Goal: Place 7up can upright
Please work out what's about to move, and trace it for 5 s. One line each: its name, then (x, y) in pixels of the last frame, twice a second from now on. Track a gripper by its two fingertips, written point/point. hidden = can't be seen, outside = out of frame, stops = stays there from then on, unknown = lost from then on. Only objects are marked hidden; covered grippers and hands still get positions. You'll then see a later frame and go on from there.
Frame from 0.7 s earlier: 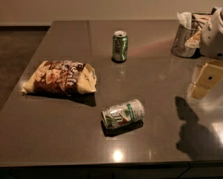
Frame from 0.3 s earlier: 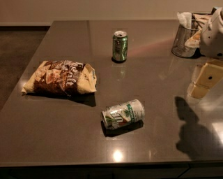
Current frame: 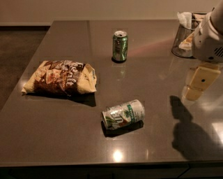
white and green 7up can: (123, 114) (123, 114) (123, 114) (123, 114) (123, 114) (123, 114) (123, 114) (123, 114) (124, 110) (126, 102) (128, 92)
robot gripper with yellow fingers: (186, 103)/(180, 47) (176, 107)/(167, 53) (167, 119)/(153, 62) (156, 131)/(138, 71) (141, 139)/(122, 78) (131, 144)/(112, 84) (128, 144)/(111, 89) (126, 140)/(114, 96) (125, 128)/(118, 98) (125, 115)/(121, 92) (126, 104)/(123, 81)

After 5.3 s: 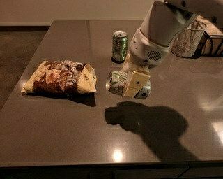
white and green 7up can: (128, 85) (131, 79) (135, 76) (138, 74) (139, 75) (139, 77) (140, 81) (140, 85) (140, 88) (141, 86) (142, 85)
robot gripper with yellow fingers: (127, 97)/(124, 74) (128, 91)/(127, 68) (130, 86)/(132, 65) (132, 83)/(137, 64) (132, 84)/(140, 65) (134, 86)/(141, 67) (135, 90)/(141, 71) (134, 94)/(141, 75) (133, 96)/(141, 78) (134, 95)/(141, 77) (135, 93)/(142, 76)

